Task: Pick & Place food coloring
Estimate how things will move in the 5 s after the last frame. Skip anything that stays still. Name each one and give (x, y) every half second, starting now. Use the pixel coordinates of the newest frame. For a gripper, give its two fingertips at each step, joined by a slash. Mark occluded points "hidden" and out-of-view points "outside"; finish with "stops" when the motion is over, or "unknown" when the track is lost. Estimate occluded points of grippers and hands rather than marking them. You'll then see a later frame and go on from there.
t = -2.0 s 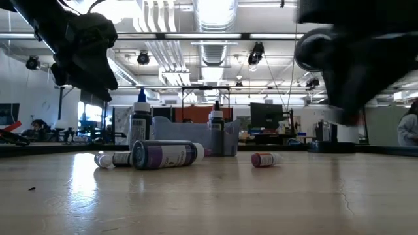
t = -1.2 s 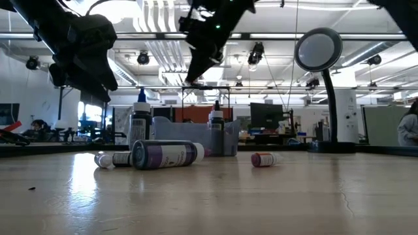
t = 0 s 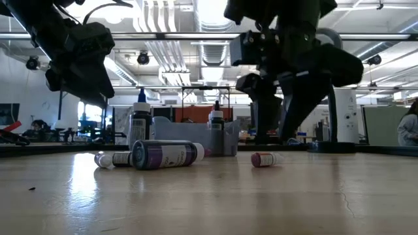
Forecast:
small red dye bottle: (266, 160) (266, 160) (242, 137) (191, 66) hidden hidden hidden hidden hidden hidden hidden
small white-capped dye bottle: (103, 160) (103, 160) (103, 160) (103, 160) (103, 160) (103, 160) (100, 160) (94, 160) (91, 159) (74, 159) (36, 159)
small dark white-capped bottle: (120, 159) (120, 159) (120, 159) (120, 159) (120, 159) (120, 159) (120, 159) (123, 159) (129, 160) (132, 160) (128, 159)
large blue-tipped bottle: (141, 128) (141, 128) (141, 128) (141, 128) (141, 128) (141, 128) (145, 128) (149, 128) (146, 128) (154, 134) (181, 149)
robot's left gripper: (106, 104)/(113, 97) (106, 104)/(114, 97) (106, 103)/(116, 95) (109, 102)/(119, 94) (104, 102)/(105, 88) (101, 126)/(76, 124) (111, 153)/(83, 160) (116, 154)/(100, 156) (107, 154)/(95, 157) (98, 166)/(83, 169) (105, 128)/(107, 128)
robot's right gripper: (283, 141)/(262, 138) (289, 167)/(273, 162) (260, 154)/(258, 153) (190, 70)/(193, 73) (225, 70)/(223, 78) (271, 97)/(263, 100) (289, 104)/(285, 108) (290, 110)/(285, 113) (287, 109)/(283, 112) stops

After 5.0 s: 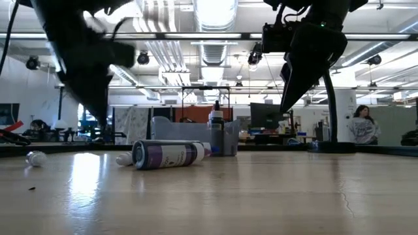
small white-capped dye bottle: (36, 159) (34, 159) (32, 159) (27, 159) (25, 159) (21, 159) (38, 150) (113, 114) (178, 104) hidden hidden
robot's left gripper: (105, 128)/(107, 128) (43, 133)/(23, 134) (44, 160)/(27, 164) (57, 153)/(43, 156) (39, 156)/(21, 159) (30, 163)/(12, 167) (31, 164)/(21, 166) (144, 95)/(146, 94) (185, 103)/(189, 101) (165, 89)/(167, 83) (122, 140)/(138, 132)
robot's right gripper: (286, 109)/(282, 112) (287, 109)/(281, 111) (287, 110)/(282, 112) (286, 110)/(281, 112) (285, 111)/(281, 113) (285, 111)/(281, 113) (286, 112)/(281, 113) (277, 96)/(278, 98) (289, 100)/(290, 102) (283, 101)/(278, 103) (273, 122)/(274, 124)

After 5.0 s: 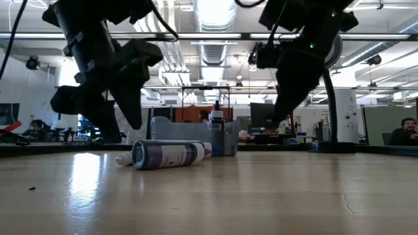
small dark white-capped bottle: (128, 159) (125, 159) (111, 140) hidden hidden hidden hidden hidden hidden hidden hidden
small dark dye bottle: hidden hidden hidden hidden hidden hidden hidden hidden (140, 157) (140, 157) (129, 157)
robot's left gripper: (122, 140)/(138, 132) (111, 165)/(127, 163) (110, 161)/(113, 161) (156, 87)/(158, 86) (167, 104)/(176, 99) (123, 122)/(141, 115) (133, 152)/(153, 146) (134, 158)/(150, 154) (128, 159)/(138, 157) (131, 147)/(138, 146) (139, 139)/(135, 140)
robot's right gripper: (273, 122)/(274, 124) (280, 134)/(280, 135) (280, 134)/(280, 134) (271, 120)/(275, 121) (273, 120)/(278, 122) (271, 120)/(275, 121) (270, 120)/(274, 119) (269, 119)/(274, 119) (268, 119)/(274, 118) (270, 121)/(275, 120) (273, 124)/(279, 123)

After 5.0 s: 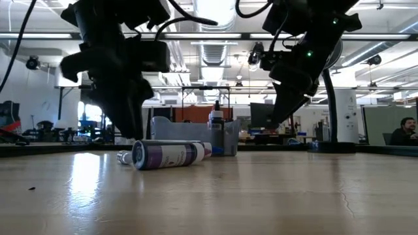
small dark dye bottle: (129, 157) (130, 157) (130, 157) (123, 158) (113, 157) (106, 157) (108, 148) (145, 112) (185, 108) hidden hidden
robot's left gripper: (139, 139)/(135, 140) (137, 144)/(127, 147) (136, 160)/(126, 164) (128, 162)/(118, 165) (125, 160)/(119, 162) (116, 164)/(111, 165) (110, 164)/(109, 164) (167, 101)/(167, 101) (191, 98)/(195, 98) (178, 88)/(182, 83) (144, 102)/(153, 89)
robot's right gripper: (273, 124)/(279, 123) (274, 125)/(279, 123) (275, 125)/(280, 124) (278, 127)/(283, 125) (278, 127)/(282, 125) (280, 129)/(284, 127) (280, 129)/(285, 127) (264, 112)/(271, 113) (268, 109)/(274, 111) (247, 105)/(241, 108) (222, 136)/(211, 136)

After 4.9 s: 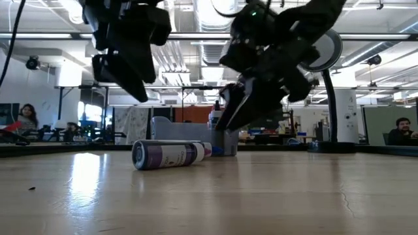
large purple bottle: (169, 155) (169, 155) (169, 155) (169, 155) (170, 155) (212, 127) (287, 119) hidden hidden (414, 129) (415, 150)
robot's left gripper: (147, 100)/(154, 89) (135, 132)/(150, 118) (129, 169)/(146, 160) (127, 171)/(144, 163) (120, 173)/(136, 167) (109, 170)/(121, 164) (95, 151)/(102, 153) (84, 156)/(89, 160) (78, 155)/(79, 160) (74, 153)/(76, 157) (81, 154)/(84, 156)
robot's right gripper: (230, 129)/(219, 130) (211, 150)/(197, 149) (207, 149)/(194, 147) (201, 162)/(189, 160) (204, 163)/(198, 162) (234, 133)/(227, 134) (319, 103)/(317, 104) (392, 81)/(396, 84) outside outside outside

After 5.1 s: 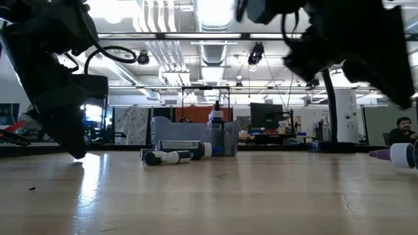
large purple bottle: (415, 155) (416, 155) (415, 156) (294, 102) (197, 86) (169, 117) (175, 126) (180, 132) stops
robot's left gripper: (81, 155)/(84, 156) (80, 157)/(84, 157) (79, 157)/(83, 157) (70, 160)/(74, 160) (56, 157)/(62, 154) (55, 148)/(62, 143) (45, 151)/(51, 147) (41, 151)/(46, 150) (41, 151)/(45, 150) (42, 151)/(46, 150) (49, 149)/(54, 147)
robot's right gripper: (414, 96)/(412, 106) (393, 157)/(399, 150) (406, 175)/(412, 171) (275, 109)/(283, 110) (181, 69)/(188, 74) (162, 103)/(168, 105) (167, 121)/(173, 122) (163, 123)/(176, 124) (169, 124)/(184, 124) (178, 80)/(192, 80) (232, 128)/(228, 125)

